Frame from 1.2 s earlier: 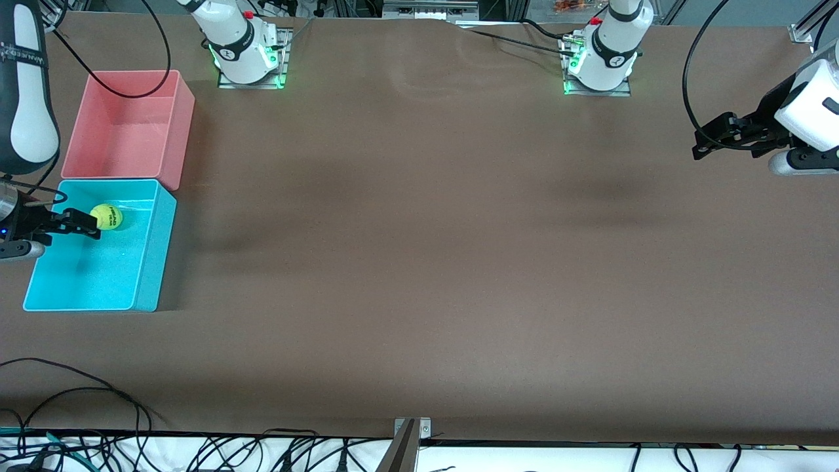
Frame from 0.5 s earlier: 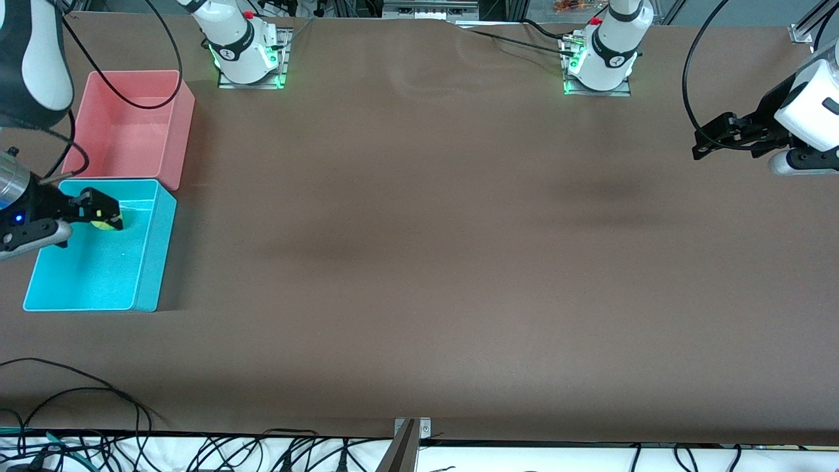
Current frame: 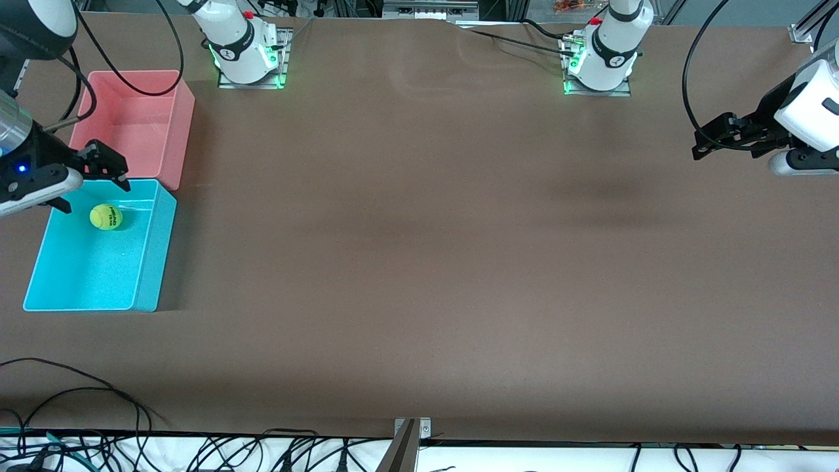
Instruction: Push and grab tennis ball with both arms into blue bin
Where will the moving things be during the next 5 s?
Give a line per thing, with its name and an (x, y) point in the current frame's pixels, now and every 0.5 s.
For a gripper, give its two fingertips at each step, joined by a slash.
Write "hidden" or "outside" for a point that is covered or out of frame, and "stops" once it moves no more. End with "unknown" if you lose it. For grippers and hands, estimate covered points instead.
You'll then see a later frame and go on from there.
robot's right gripper: (70, 207)/(124, 187) (49, 195)/(104, 181) (47, 195)/(102, 182) (55, 195)/(109, 182) (57, 195)/(111, 182) (58, 195)/(111, 182) (58, 193)/(110, 184) (57, 192)/(109, 185) (57, 192)/(108, 186) (58, 190)/(109, 185) (62, 185)/(112, 180)

